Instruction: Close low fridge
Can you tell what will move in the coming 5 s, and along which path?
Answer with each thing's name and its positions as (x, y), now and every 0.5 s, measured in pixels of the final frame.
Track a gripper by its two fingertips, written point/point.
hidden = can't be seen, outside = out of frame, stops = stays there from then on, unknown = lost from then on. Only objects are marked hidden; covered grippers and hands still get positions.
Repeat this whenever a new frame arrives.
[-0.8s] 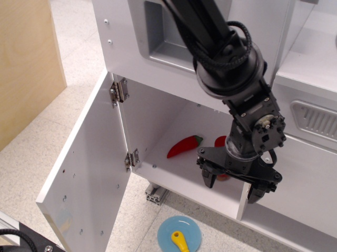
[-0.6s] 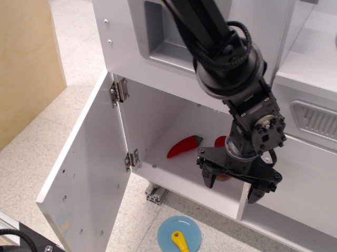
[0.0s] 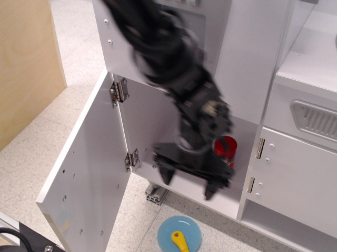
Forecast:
white lower fridge door: (91, 181) (91, 181) (91, 181) (91, 181) (101, 182) (130, 178) (156, 172) (159, 170) (161, 169) (165, 167) (174, 158)
black robot gripper: (167, 184)/(209, 200) (104, 150)/(146, 164) (65, 131)/(104, 142) (58, 132)/(96, 140) (78, 143)/(119, 150) (108, 147)/(150, 152) (130, 144)/(175, 148) (120, 166)/(163, 177) (120, 185)/(157, 197) (131, 184)/(168, 193) (154, 176)/(191, 181)

